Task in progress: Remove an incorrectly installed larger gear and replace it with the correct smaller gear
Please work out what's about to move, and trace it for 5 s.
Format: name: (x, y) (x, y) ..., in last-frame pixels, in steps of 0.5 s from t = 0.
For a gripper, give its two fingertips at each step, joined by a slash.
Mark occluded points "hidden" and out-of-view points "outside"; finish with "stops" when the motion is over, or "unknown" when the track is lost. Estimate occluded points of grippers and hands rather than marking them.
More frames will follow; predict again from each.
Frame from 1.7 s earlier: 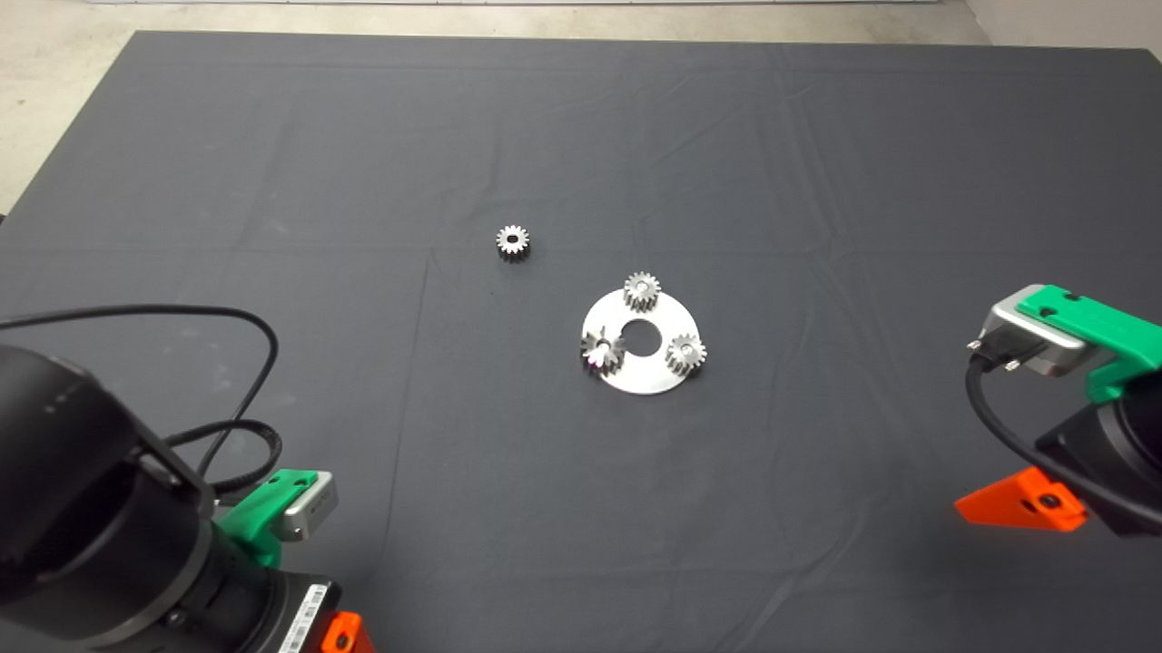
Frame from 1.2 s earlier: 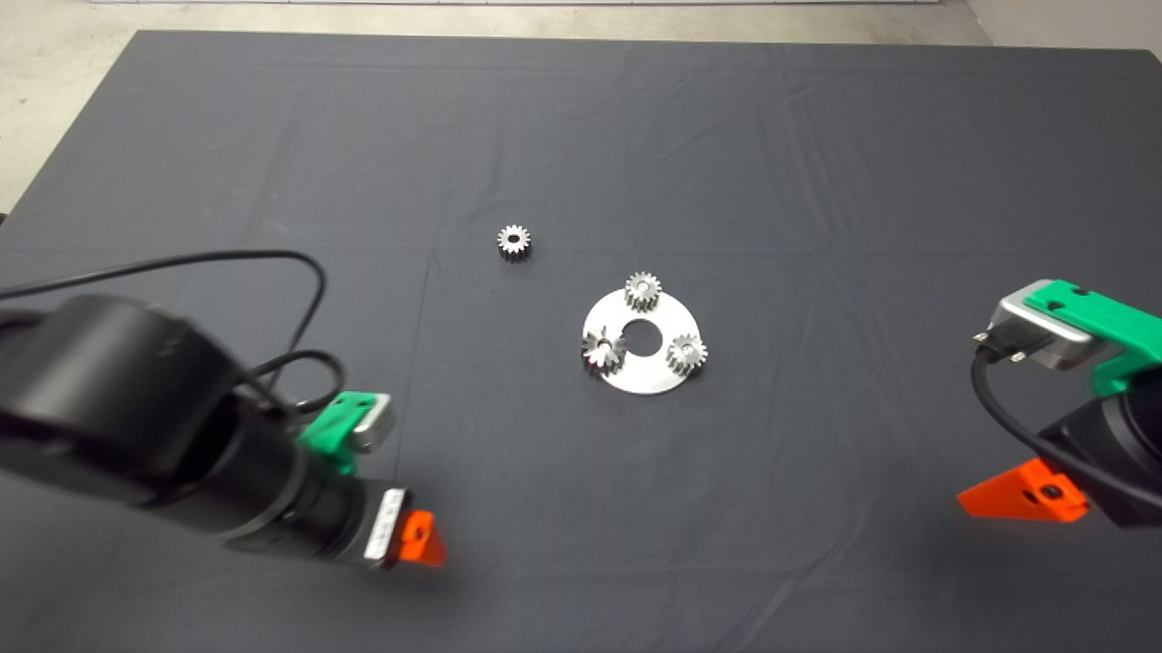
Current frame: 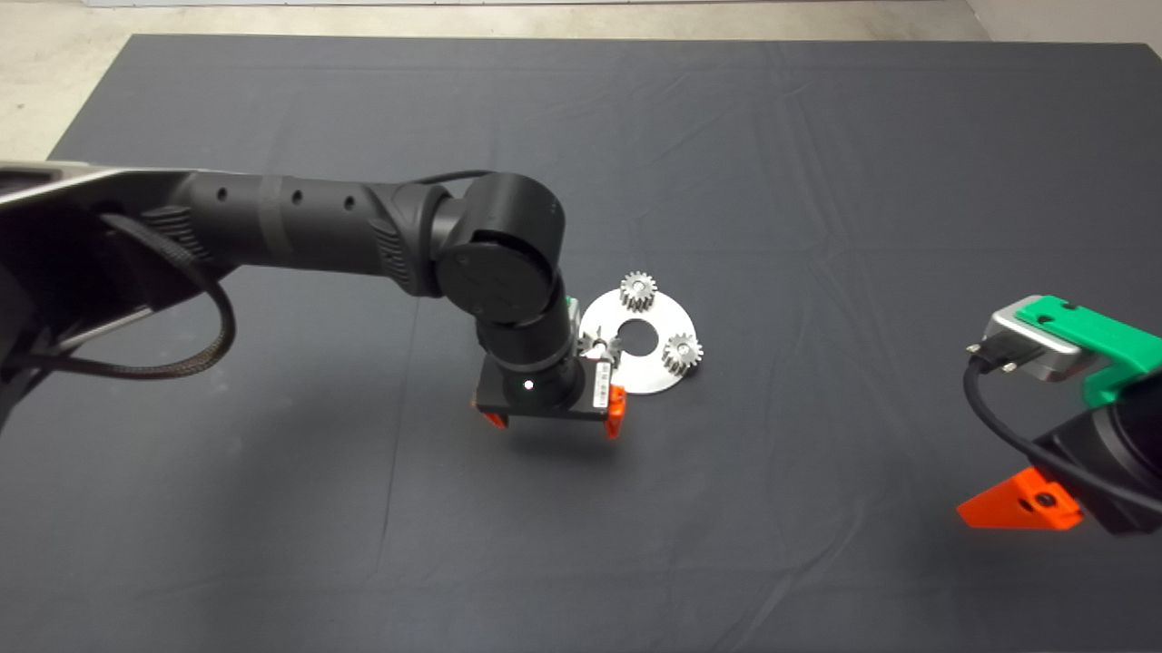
robot's left gripper: (513, 427)/(604, 429) (505, 411)/(592, 407) (508, 400)/(593, 395) (546, 394)/(631, 399) (561, 381)/(643, 396) (566, 361)/(645, 382) (550, 348)/(628, 372) (557, 343)/(633, 367) (571, 340)/(648, 364) (588, 335)/(663, 360) (585, 328)/(660, 353)

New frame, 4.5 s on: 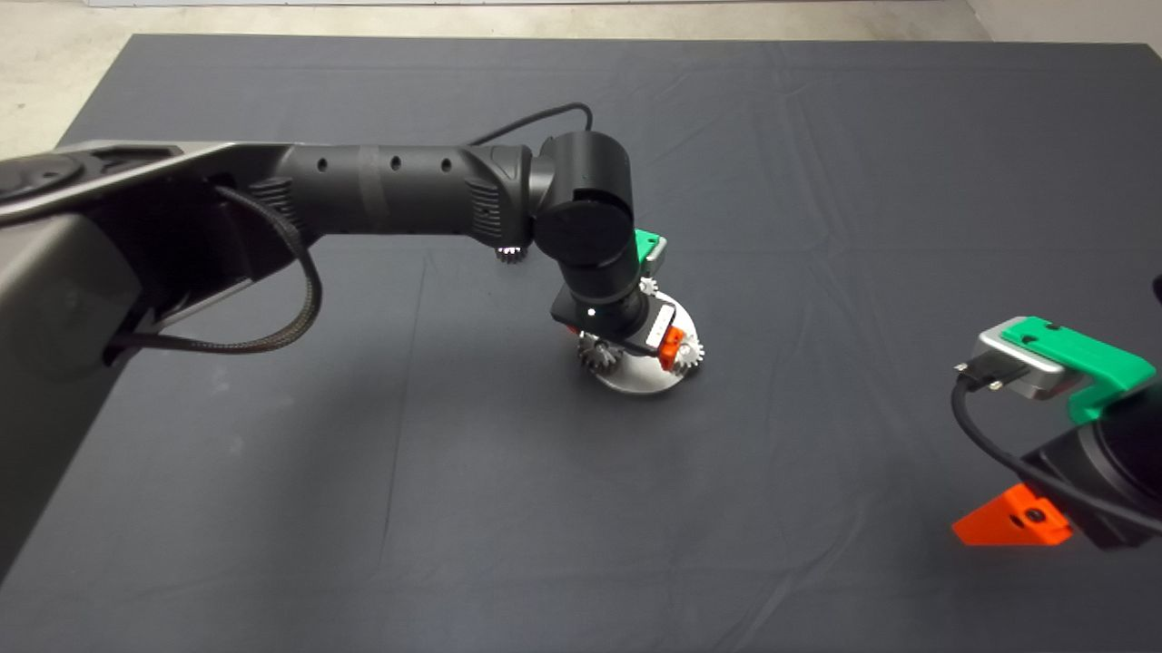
robot's left gripper: (588, 335)/(664, 360) (585, 328)/(660, 353) (581, 326)/(656, 351) (571, 341)/(644, 366) (571, 339)/(644, 364) (571, 336)/(644, 362) (571, 333)/(644, 359) (571, 335)/(644, 361) (573, 338)/(641, 362) stops

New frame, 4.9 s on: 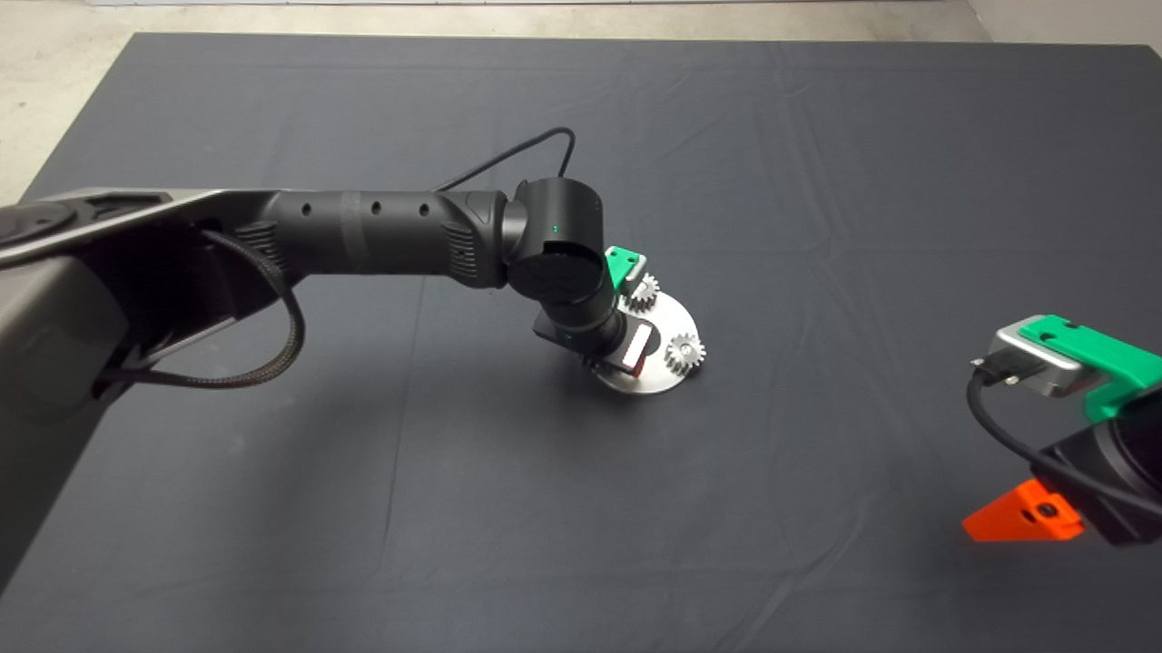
larger silver gear: (601, 354) (601, 354) (601, 354) (601, 354) (604, 355) (606, 357) (600, 354) (590, 348) (580, 342) (549, 348) (511, 357)
robot's left gripper: (581, 347)/(635, 367) (587, 351)/(633, 368) (589, 352)/(632, 369) (589, 352)/(628, 367) (591, 353)/(625, 366) (597, 354)/(627, 366) (597, 354)/(628, 366) (597, 332)/(628, 343) (592, 333)/(624, 344) (486, 345)/(519, 354) (459, 346)/(493, 352)

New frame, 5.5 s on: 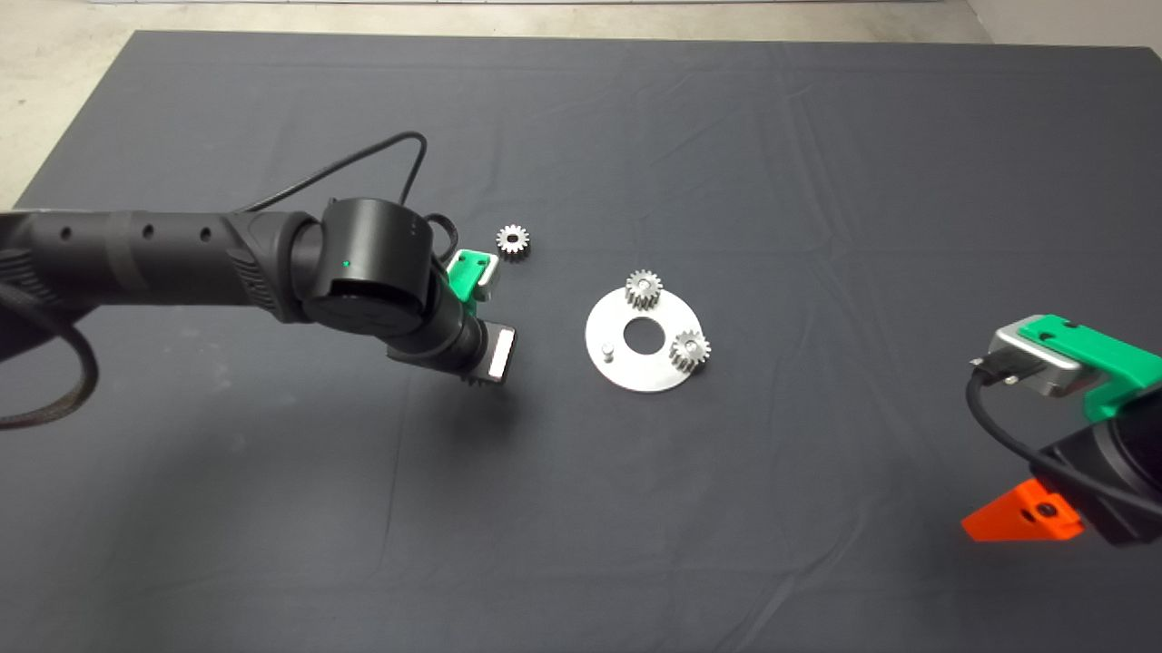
robot's left gripper: (464, 361)/(497, 367) (465, 355)/(498, 360) (465, 357)/(497, 361) (466, 353)/(502, 358) (462, 336)/(507, 342) (484, 285)/(536, 289) (470, 258)/(527, 259) (489, 229)/(545, 230) (473, 221)/(529, 220) stops

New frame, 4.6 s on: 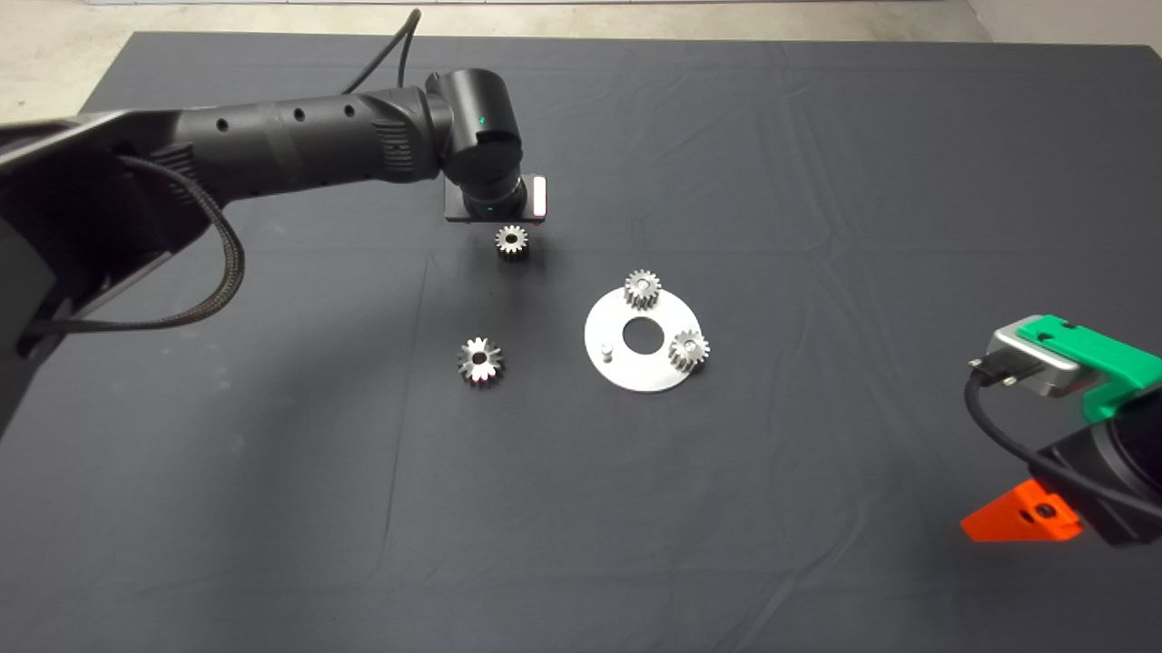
small silver gear: (512, 241) (512, 241) (512, 241) (512, 241) (512, 241) (512, 241) (512, 241) (512, 241) (512, 241) (512, 241) (522, 268)
robot's left gripper: (479, 221)/(535, 220) (482, 227)/(537, 225) (482, 236)/(537, 234) (485, 242)/(540, 240) (491, 249)/(539, 248) (500, 243)/(544, 244) (503, 241)/(540, 242) (505, 241)/(535, 242) (506, 242)/(532, 243) (506, 241)/(531, 242) (514, 256)/(538, 260)

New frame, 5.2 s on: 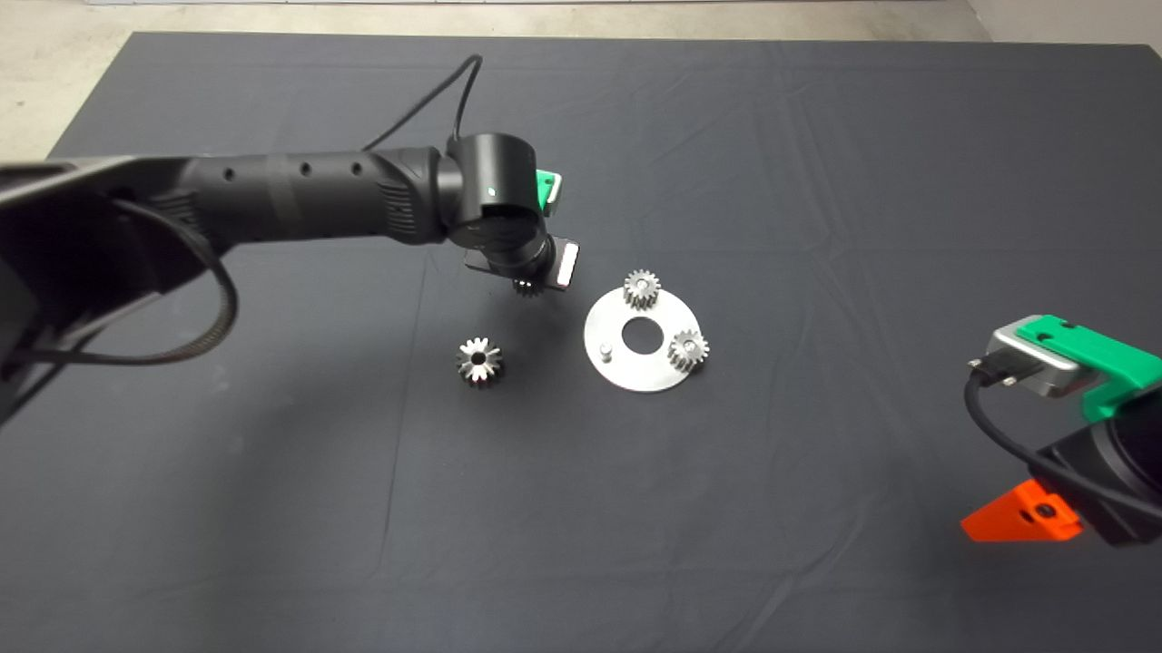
small silver gear: (527, 279) (524, 291) (553, 312) (574, 300) (584, 311) (594, 323) (604, 332) (611, 351) stops
robot's left gripper: (522, 270)/(547, 275) (474, 282)/(504, 285) (511, 294)/(543, 297) (563, 286)/(596, 288) (574, 287)/(606, 290) (581, 306)/(611, 309) (603, 313)/(634, 317) (607, 337)/(636, 342) (608, 337)/(637, 341) (602, 330)/(630, 333) (601, 328)/(629, 332)

